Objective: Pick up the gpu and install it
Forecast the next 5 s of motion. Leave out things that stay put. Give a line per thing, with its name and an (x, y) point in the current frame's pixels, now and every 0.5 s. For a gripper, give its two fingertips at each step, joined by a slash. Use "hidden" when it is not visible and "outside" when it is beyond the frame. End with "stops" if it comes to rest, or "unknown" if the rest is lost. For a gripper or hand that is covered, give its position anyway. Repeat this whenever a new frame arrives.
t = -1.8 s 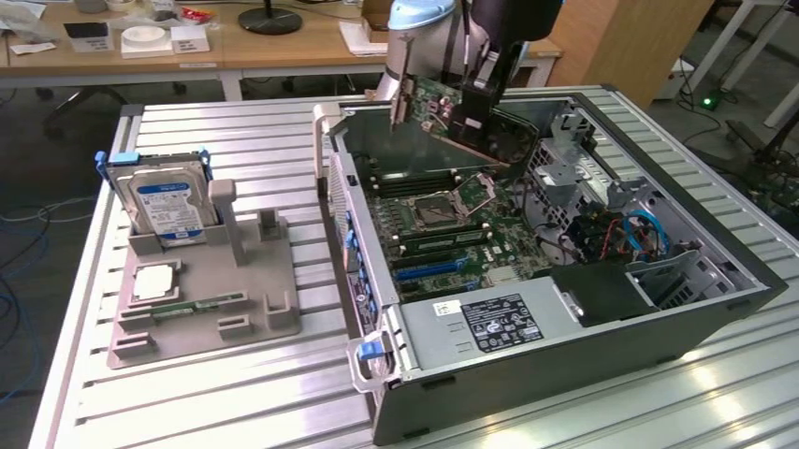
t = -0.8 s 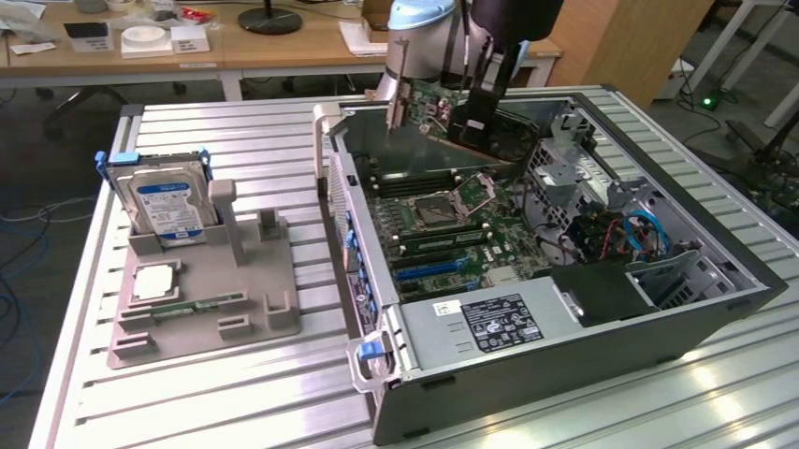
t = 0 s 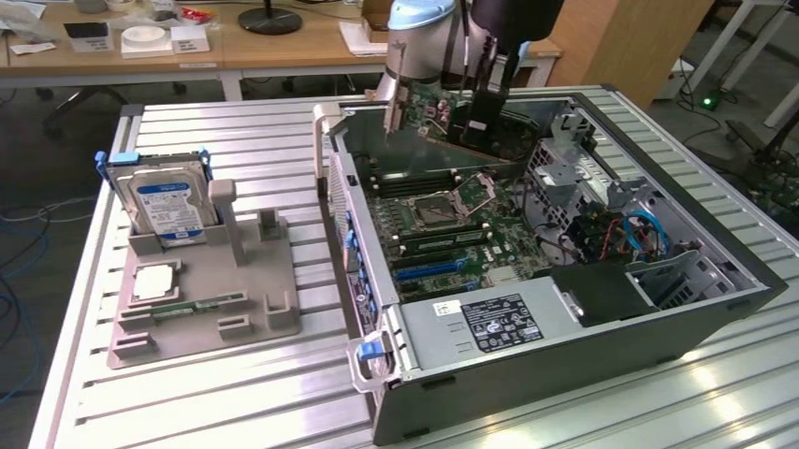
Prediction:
graphics card: (461, 123) (460, 124) (459, 124) (459, 124) (458, 125) (459, 126) (461, 128) (464, 130) (468, 133) (470, 135) (472, 138)
gripper: (472, 135)/(470, 144) (471, 135)/(470, 145) (469, 135)/(471, 145) (469, 136)/(471, 146) (468, 136)/(471, 146) (469, 137)/(472, 147) (471, 137)/(475, 148) (474, 139)/(479, 149) (477, 140)/(482, 150) stops

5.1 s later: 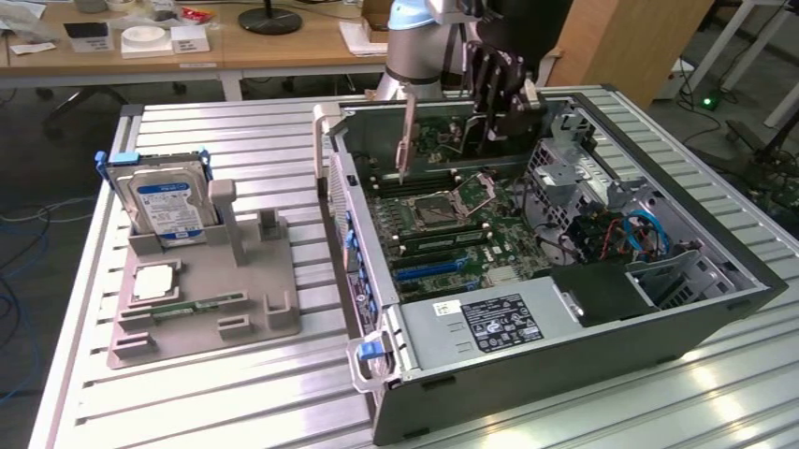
graphics card: (472, 138) (471, 142) (470, 145) (470, 148) (469, 150) (469, 152) (469, 154) (469, 158) (469, 162) (468, 165) (468, 168)
gripper: (478, 144)/(484, 154) (476, 148)/(482, 158) (476, 152)/(482, 162) (476, 154)/(482, 165) (475, 156)/(481, 166) (475, 158)/(481, 168) (475, 159)/(481, 170) (476, 161)/(482, 172) (474, 167)/(480, 177) stops

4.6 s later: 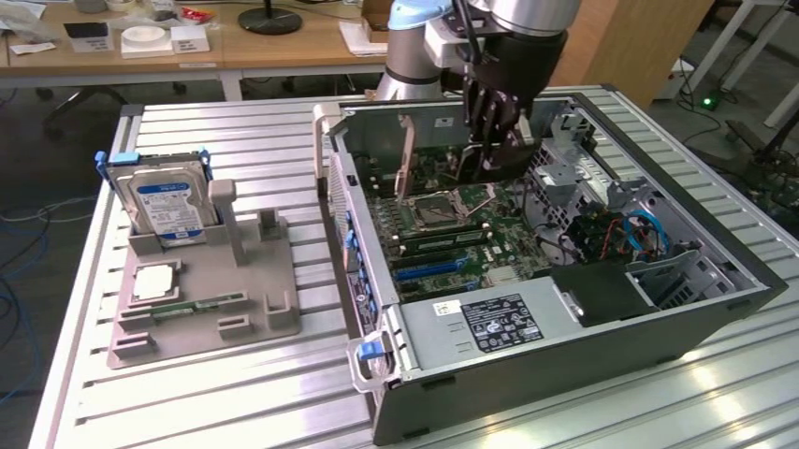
graphics card: (468, 166) (467, 168) (467, 171) (465, 173) (464, 175) (463, 178) (462, 181) (459, 184) (456, 187) (454, 190) (452, 195)
gripper: (474, 170)/(479, 180) (473, 172)/(479, 183) (473, 173)/(479, 184) (472, 175)/(478, 186) (472, 177)/(478, 188) (471, 180)/(477, 191) (469, 184)/(475, 195) (467, 187)/(473, 197) (463, 189)/(468, 200) (462, 192)/(468, 202) (461, 197)/(467, 207)

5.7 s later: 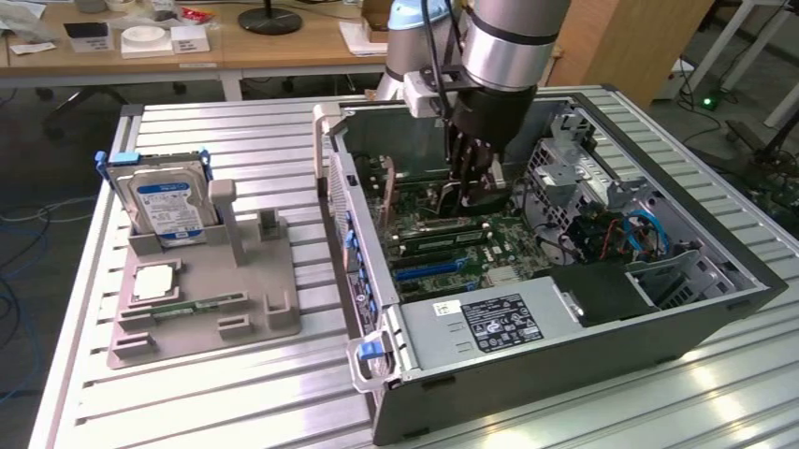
graphics card: (446, 205) (444, 211) (442, 218) (440, 224) (438, 231) (437, 233) (436, 237) (433, 242) (432, 245) stops
gripper: (454, 204)/(459, 215) (457, 214)/(462, 225) (456, 220)/(461, 231) (453, 226)/(458, 236) (450, 230)/(455, 241) (448, 232)/(453, 242) (446, 235)/(451, 246) (445, 239)/(449, 250) (443, 242)/(448, 253) stops

